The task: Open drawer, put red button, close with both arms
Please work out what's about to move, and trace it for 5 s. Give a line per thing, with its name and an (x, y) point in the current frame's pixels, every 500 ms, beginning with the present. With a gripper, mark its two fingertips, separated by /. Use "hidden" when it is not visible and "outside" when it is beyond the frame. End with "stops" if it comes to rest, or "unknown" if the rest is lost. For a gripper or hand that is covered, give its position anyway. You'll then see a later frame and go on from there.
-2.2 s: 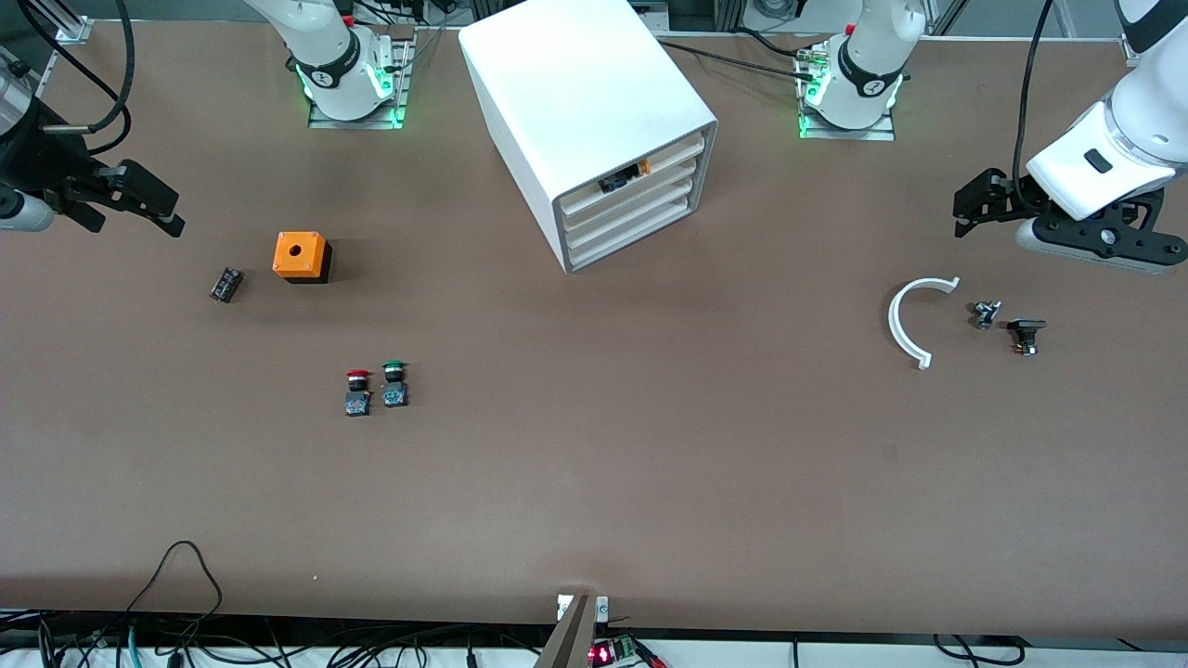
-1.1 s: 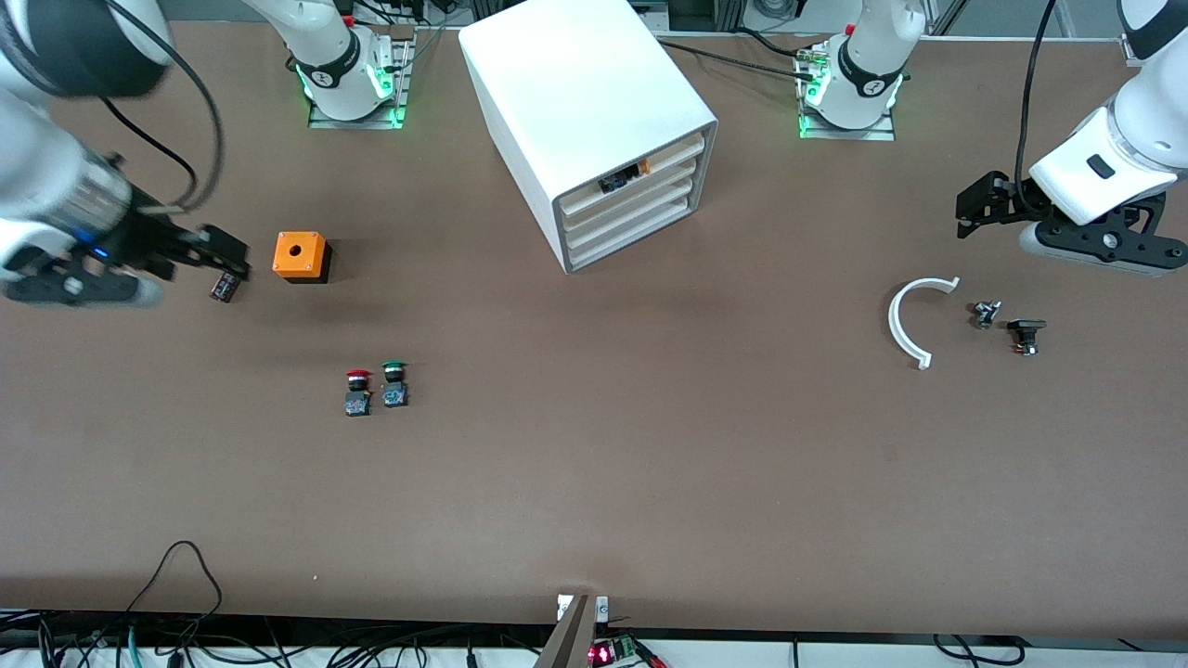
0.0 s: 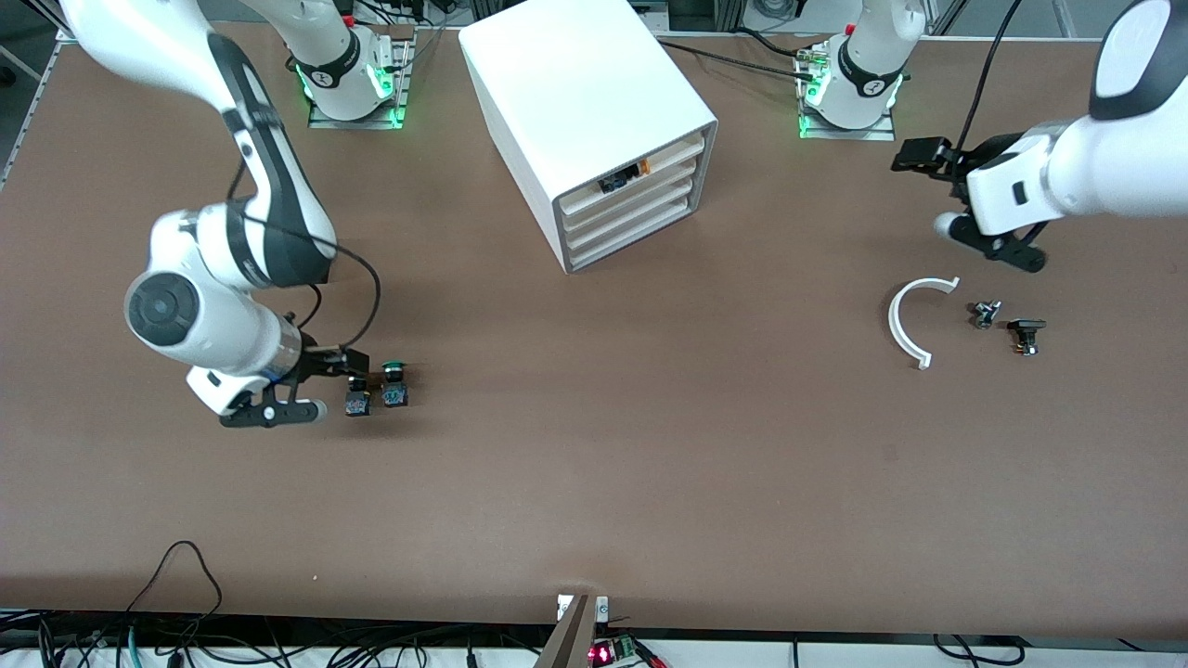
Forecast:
red push button: (358, 392) (358, 392) (358, 392) (358, 392) (346, 397) (330, 399) (314, 399) (346, 382) (451, 346) (556, 302) (629, 279)
white cabinet drawer: (603, 158) (603, 158) (603, 158) (603, 158) (603, 158) (620, 183) (641, 215) (657, 236) stops
robot's left gripper: (895, 163)/(949, 189) (822, 184)/(848, 218) (745, 200)/(752, 233) (688, 186)/(692, 211) (668, 168)/(669, 184) (668, 177)/(668, 182) (711, 231)/(712, 236) (730, 245)/(734, 260) (786, 243)/(803, 273) (857, 254)/(897, 277) (907, 265)/(968, 290)
robot's right gripper: (303, 378)/(358, 374) (308, 400)/(358, 397) (315, 403)/(364, 400) (331, 402)/(369, 400) (337, 406)/(357, 405) (324, 419)/(346, 418) (305, 412)/(329, 411) (331, 395)/(357, 397) (434, 358)/(457, 369) (543, 300)/(559, 319) (629, 273)/(640, 292)

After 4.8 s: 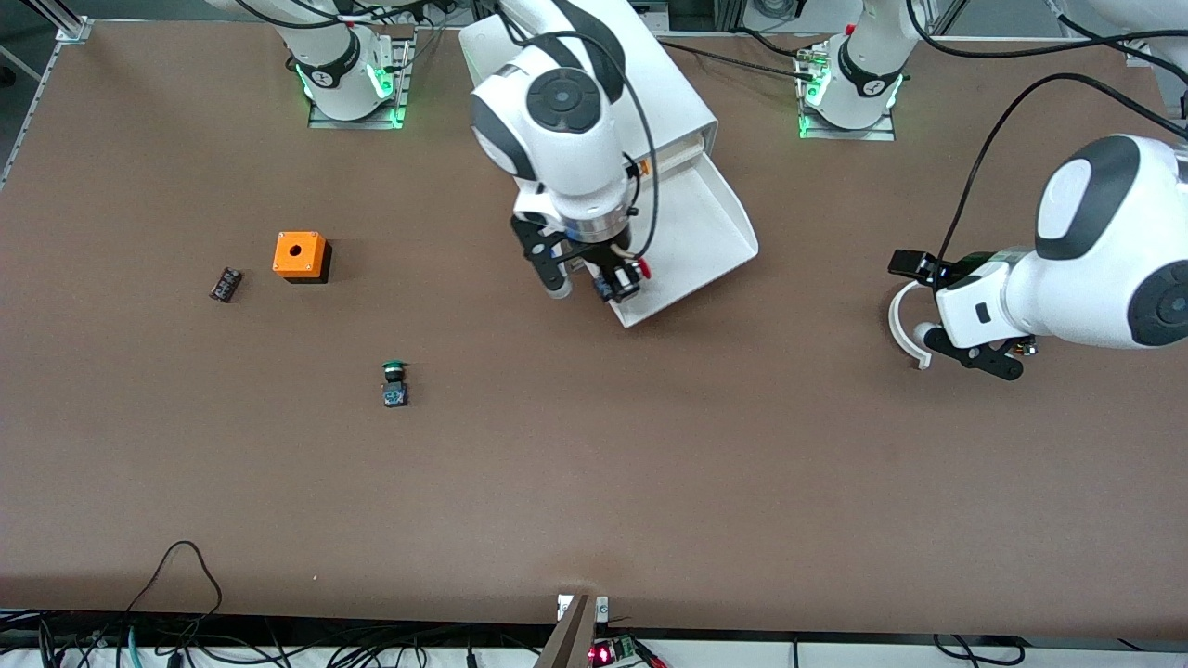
red push button: (622, 278) (644, 280) (666, 282) (670, 282) (670, 282) (663, 273) (653, 261) (643, 250) (627, 221) (614, 200) (614, 200)
white cabinet drawer: (657, 236) (657, 236) (657, 236) (657, 236) (657, 236) (650, 226) (640, 213) (630, 200) (615, 176) (603, 158) (603, 158)
robot's left gripper: (893, 265)/(947, 288) (914, 269)/(979, 294) (916, 271)/(981, 294) (901, 289)/(967, 296) (834, 327)/(893, 322) (736, 337)/(786, 324) (684, 316)/(730, 300) (649, 280)/(694, 263) (622, 242)/(666, 224) (610, 224)/(654, 206) (612, 224)/(657, 206)
robot's right gripper: (606, 280)/(618, 299) (653, 272)/(661, 290) (659, 272)/(668, 292) (648, 270)/(667, 313) (576, 300)/(614, 342) (434, 341)/(489, 366) (287, 354)/(349, 363) (216, 307)/(278, 311) (200, 263)/(264, 265) (167, 252)/(233, 256) (149, 247)/(218, 252)

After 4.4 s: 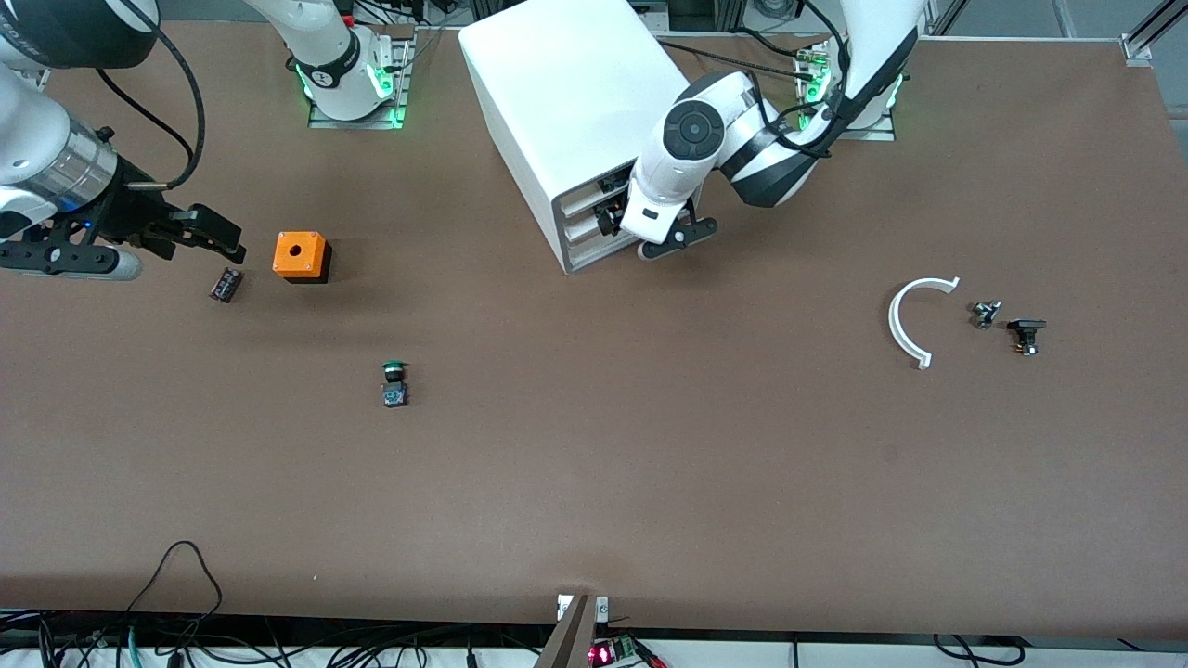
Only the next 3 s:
robot's left gripper: (613, 229)/(657, 211) (610, 223)/(654, 205) (649, 252)/(699, 238) (780, 299)/(844, 300) (890, 288)/(963, 297) (960, 283)/(1034, 297) unknown
robot's right gripper: (173, 254)/(238, 258) (154, 246)/(223, 252) (127, 246)/(200, 252) stops

